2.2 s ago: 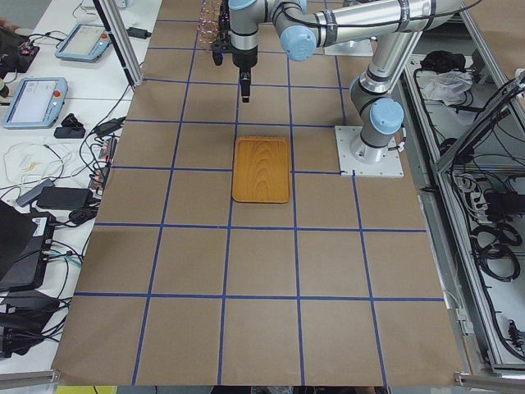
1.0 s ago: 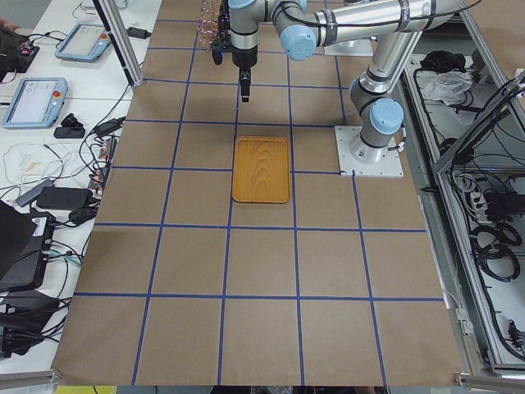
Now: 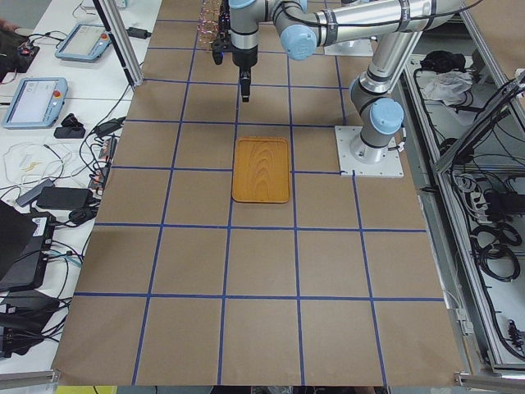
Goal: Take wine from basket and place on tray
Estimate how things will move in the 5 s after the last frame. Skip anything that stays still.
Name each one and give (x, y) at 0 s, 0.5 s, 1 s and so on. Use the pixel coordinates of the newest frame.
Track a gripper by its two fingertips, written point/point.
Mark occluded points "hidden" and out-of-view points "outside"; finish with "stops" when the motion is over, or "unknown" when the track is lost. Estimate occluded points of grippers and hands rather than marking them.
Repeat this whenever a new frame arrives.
dark wine bottle: hidden hidden hidden hidden hidden hidden (262, 23) (266, 47) (270, 69) (273, 82) (276, 92)
robot's left gripper: (246, 101)/(246, 84) (246, 101)/(246, 84) (246, 101)/(246, 84) (246, 101)/(246, 84) (246, 101)/(245, 84) (246, 100)/(245, 82) (245, 103)/(245, 86) (243, 104)/(243, 87) (241, 105)/(241, 88) (234, 106)/(235, 89) (234, 106)/(235, 89)
robot's right gripper: outside outside outside outside outside outside outside (264, 32)/(265, 27) (273, 52)/(274, 47) (276, 66)/(278, 62) (277, 72)/(278, 68)

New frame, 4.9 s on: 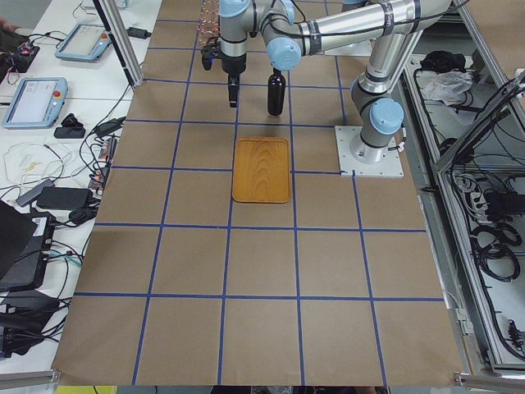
robot's left gripper: (234, 107)/(234, 90) (233, 101)/(234, 85) (231, 101)/(231, 85) (232, 101)/(231, 86) (231, 100)/(230, 84) (233, 82)/(232, 66) (236, 72)/(235, 55) (245, 72)/(244, 56) (254, 74)/(253, 59) (268, 75)/(268, 60) (271, 79)/(271, 63)
robot's right gripper: (277, 72)/(278, 67) (277, 73)/(279, 65) (275, 52)/(276, 39) (263, 16)/(262, 4) outside outside outside outside stops

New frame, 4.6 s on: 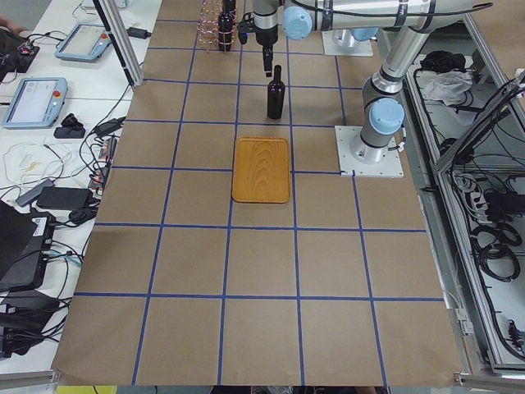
robot's left gripper: (269, 77)/(269, 61) (271, 79)/(271, 63) (272, 82)/(273, 67) (271, 82)/(272, 71) (270, 82)/(271, 70) (270, 81)/(271, 72) (272, 80)/(272, 73) (274, 82)/(275, 68) (277, 81)/(277, 71) (274, 82)/(275, 73) (275, 77)/(275, 76)

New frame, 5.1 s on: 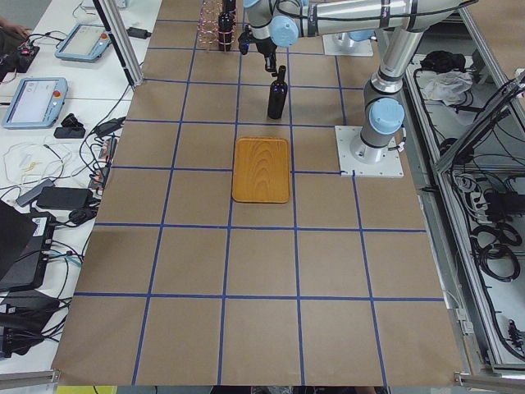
dark wine bottle: (277, 95) (276, 95) (276, 95) (276, 95) (276, 95) (276, 95) (272, 92) (263, 100) (262, 122) (262, 139) (261, 148)
robot's left gripper: (275, 76)/(275, 76) (273, 78)/(274, 73) (273, 80)/(274, 65) (276, 80)/(277, 65) (276, 79)/(277, 70) (276, 78)/(277, 73) (274, 76)/(275, 70) (264, 78)/(264, 72) (261, 107)/(262, 100) (262, 133)/(263, 126) (259, 139)/(260, 132)

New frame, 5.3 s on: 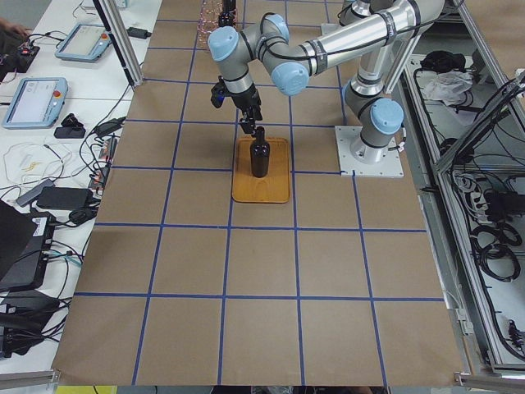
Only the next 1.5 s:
robot's left gripper: (256, 136)/(260, 123) (249, 107)/(252, 88) (244, 74)/(246, 55) (256, 56)/(257, 39)

